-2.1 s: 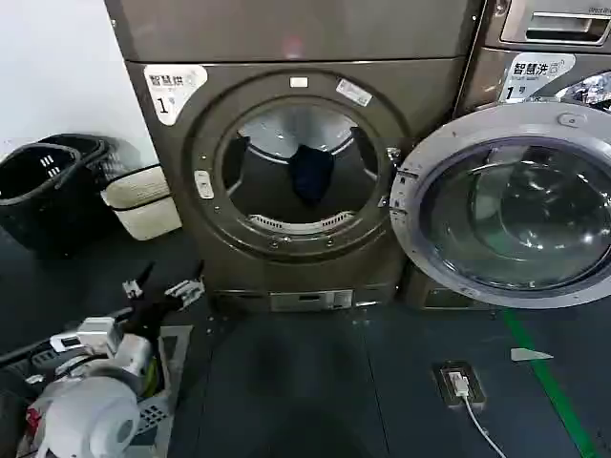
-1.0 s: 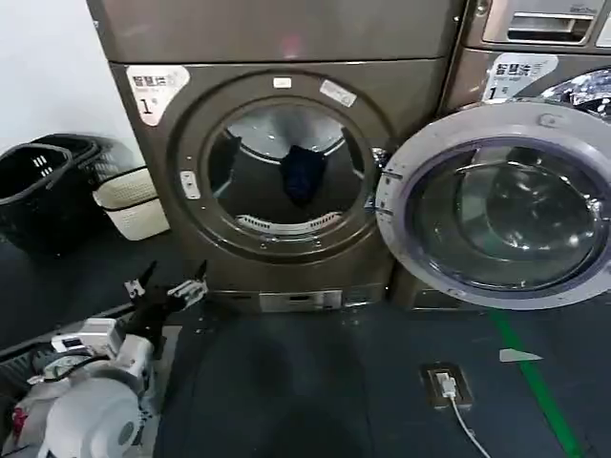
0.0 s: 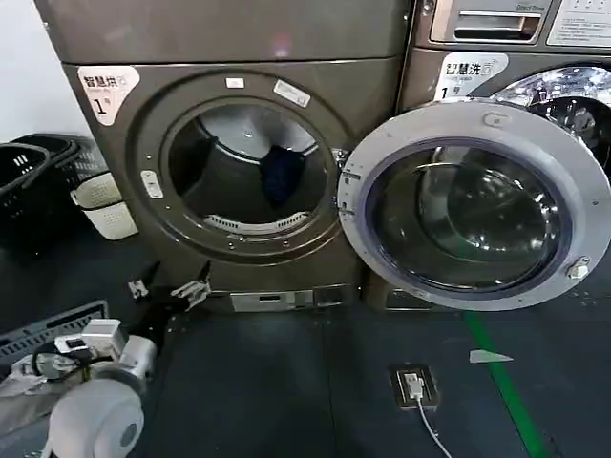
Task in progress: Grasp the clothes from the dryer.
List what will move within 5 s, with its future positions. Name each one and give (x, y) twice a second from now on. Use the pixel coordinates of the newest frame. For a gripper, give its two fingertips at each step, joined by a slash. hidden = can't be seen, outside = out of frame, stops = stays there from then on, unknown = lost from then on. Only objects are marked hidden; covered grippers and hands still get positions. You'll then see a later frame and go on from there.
dark navy garment: (282, 174) (275, 174) (269, 175) (266, 180) (266, 186) (263, 193) (260, 202) (257, 210) (254, 223) (251, 237) hidden
black two-finger gripper: (159, 261)/(209, 260) (163, 262)/(212, 262) (166, 262)/(216, 262) (171, 259)/(221, 262) (177, 256)/(225, 259) (180, 253)/(228, 256) (178, 252)/(227, 255) stops

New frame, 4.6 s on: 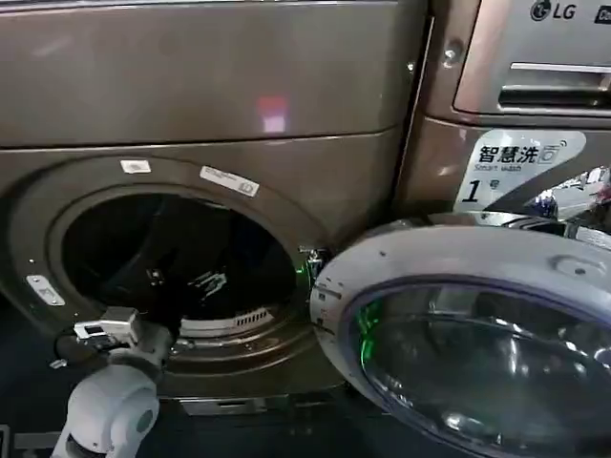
black two-finger gripper: (176, 249)/(226, 252) (175, 249)/(225, 252) (175, 249)/(224, 252) (179, 253)/(227, 255) (183, 258)/(228, 260) (187, 262)/(229, 265) (201, 238)/(238, 241) (201, 221)/(234, 224) (197, 210)/(228, 213) (193, 206)/(222, 209) (195, 207)/(223, 210)

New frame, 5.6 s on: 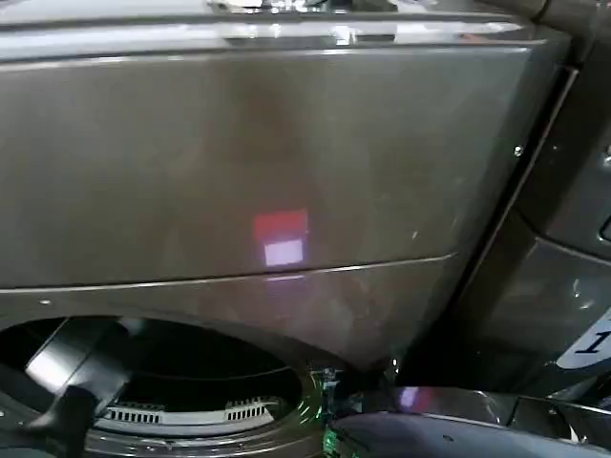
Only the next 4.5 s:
black two-finger gripper: (199, 209)/(225, 212) (202, 212)/(227, 215) (206, 214)/(226, 216) (209, 214)/(223, 216) (213, 214)/(219, 215) (215, 212)/(220, 213) stops

